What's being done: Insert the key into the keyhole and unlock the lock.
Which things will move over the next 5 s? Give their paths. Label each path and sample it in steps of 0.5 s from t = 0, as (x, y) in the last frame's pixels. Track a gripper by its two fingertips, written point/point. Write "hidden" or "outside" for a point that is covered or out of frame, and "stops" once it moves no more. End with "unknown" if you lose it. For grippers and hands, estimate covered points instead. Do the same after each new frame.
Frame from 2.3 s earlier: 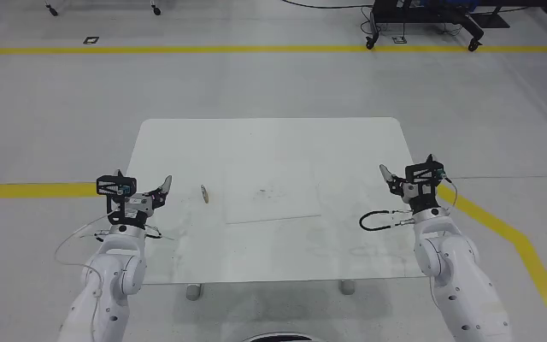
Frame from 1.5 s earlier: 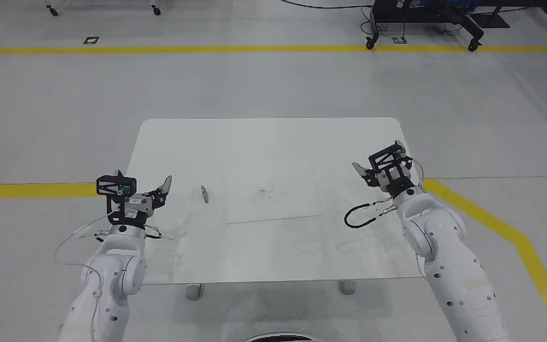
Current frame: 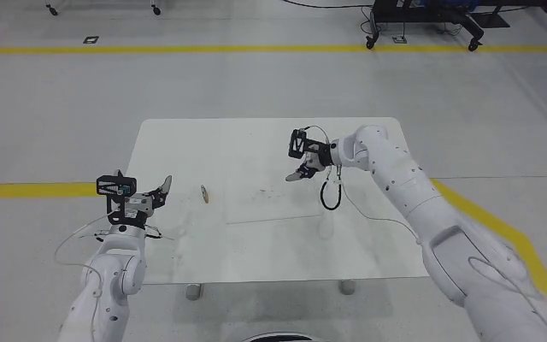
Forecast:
small silver key: (265, 191) (265, 191) (265, 191) (264, 183) (276, 173) (283, 170) (280, 169) (275, 169) (273, 170) (271, 171) (257, 173)
robot's left gripper: (117, 173)/(174, 178) (117, 173)/(174, 178) (117, 173)/(174, 178) (117, 173)/(174, 178) (117, 173)/(174, 178) (117, 173)/(174, 178) (117, 173)/(174, 178) (151, 169)/(199, 183) (201, 171)/(220, 195) (226, 181)/(216, 197) (240, 182)/(240, 197)
robot's right gripper: (288, 182)/(294, 146) (276, 198)/(278, 168) (266, 200)/(265, 179) (262, 186)/(262, 186) (277, 170)/(277, 169) (287, 171)/(287, 170) (283, 167)/(283, 167) (281, 168)/(281, 167) (277, 168)/(277, 167) (275, 169)/(275, 169) (262, 169)/(262, 169)

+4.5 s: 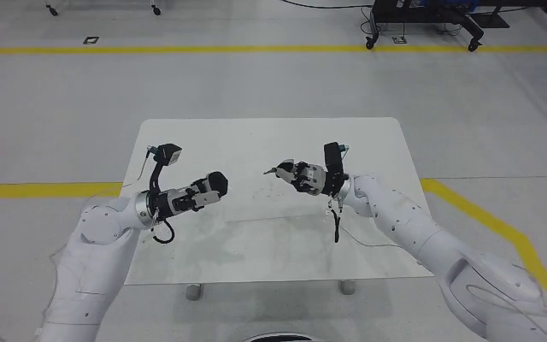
small silver key: (271, 171) (257, 173) (255, 180) stops
robot's left gripper: (226, 181)/(216, 197) (240, 182)/(240, 197) (248, 184)/(248, 191) (251, 186)/(251, 192) (251, 188)/(251, 188) (248, 186)/(247, 187) (241, 179)/(237, 194) (173, 175)/(185, 198) (180, 184)/(215, 203) (204, 189)/(210, 192) (210, 190)/(210, 190)
robot's right gripper: (275, 169)/(275, 169) (262, 169)/(262, 169) (260, 176)/(260, 176) (257, 182)/(257, 182) (257, 182)/(257, 182) (257, 187)/(257, 186) (257, 187)/(257, 187) (259, 182)/(259, 182) stops

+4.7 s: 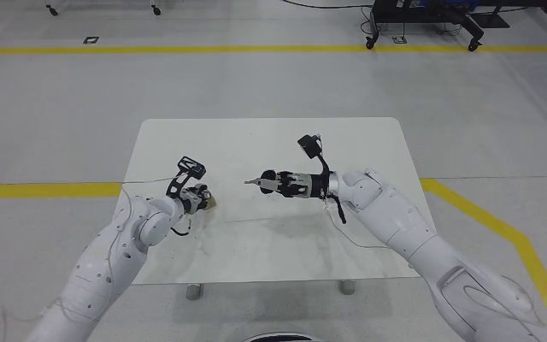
small silver key: (252, 181) (252, 182) (251, 183) (255, 178) (266, 167) (269, 160) (280, 141) (288, 126) (283, 127) (275, 130) (270, 132)
brass padlock: (209, 200) (211, 197) (214, 193) (219, 182) (227, 160) (225, 146) (230, 132) (238, 124) (244, 123) (249, 122) (253, 122)
robot's left gripper: (207, 192)/(207, 192) (211, 184)/(211, 184) (213, 186)/(213, 186) (228, 180)/(228, 179) (234, 151)/(234, 150) (234, 144)/(234, 143) (239, 113)/(239, 113) (244, 118)/(243, 117) (249, 111)/(249, 111) (254, 111)/(253, 110) (254, 112)/(254, 112)
robot's right gripper: (259, 182)/(259, 182) (259, 182)/(259, 182) (259, 182)/(259, 182) (267, 173)/(267, 173) (278, 166)/(278, 165) (278, 165)/(278, 165) (287, 140)/(287, 140) (293, 134)/(293, 135) (287, 131)/(287, 131) (278, 135)/(278, 136) (275, 137)/(275, 137)

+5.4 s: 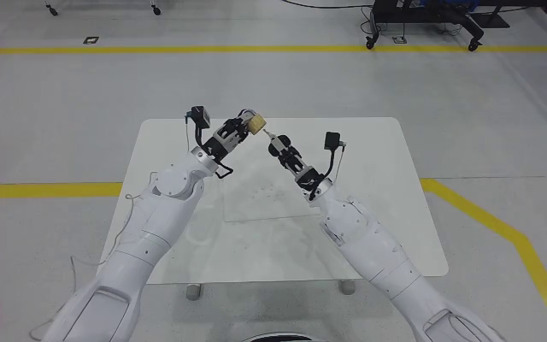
small silver key: (268, 133) (268, 135) (268, 136) (268, 138) (271, 140) (268, 150) (265, 156) stops
brass padlock: (254, 122) (256, 123) (257, 123) (256, 124) (253, 127) (258, 141) (257, 140) (260, 142) (262, 143) stops
robot's left gripper: (254, 112)/(254, 112) (257, 113)/(257, 113) (257, 114)/(257, 114) (260, 116)/(260, 116) (252, 115)/(252, 114) (265, 135)/(265, 135) (263, 134)/(263, 134) (265, 135)/(265, 135) (266, 136)/(266, 136) (268, 136)/(268, 136) (269, 139)/(269, 139)
robot's right gripper: (273, 138)/(274, 138) (273, 139)/(274, 139) (271, 141)/(271, 141) (268, 144)/(268, 144) (268, 145)/(268, 146) (267, 156)/(267, 156) (265, 164)/(265, 164) (264, 165)/(264, 165) (264, 164)/(264, 164) (264, 162)/(264, 162) (265, 158)/(266, 159)

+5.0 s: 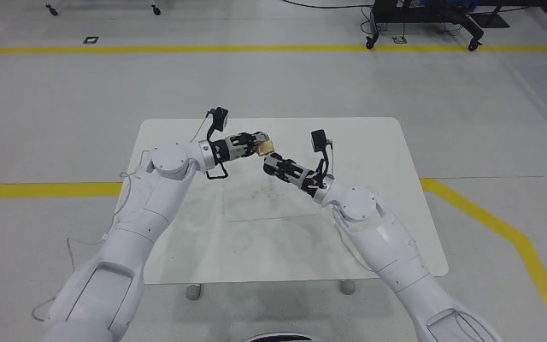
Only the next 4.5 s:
small silver key: (267, 154) (260, 142) (261, 138) (265, 139) (267, 140) (269, 140) (270, 139) (247, 159) (254, 176) (258, 186)
brass padlock: (264, 144) (256, 133) (256, 129) (259, 130) (261, 131) (262, 133) (262, 133) (251, 146) (260, 165) (265, 177)
robot's left gripper: (269, 139)/(269, 139) (256, 122)/(256, 121) (261, 119)/(261, 119) (263, 121)/(263, 121) (265, 122)/(265, 122) (266, 124)/(265, 124) (259, 121)/(259, 121) (260, 132)/(260, 131) (259, 174)/(259, 174) (253, 173)/(278, 170)
robot's right gripper: (265, 158)/(266, 159) (272, 144)/(274, 159) (271, 144)/(271, 162) (267, 146)/(266, 150) (268, 145)/(267, 145) (271, 142)/(271, 143) (274, 141)/(273, 142) (322, 104)/(293, 138) (340, 101)/(303, 134) (340, 101)/(303, 134)

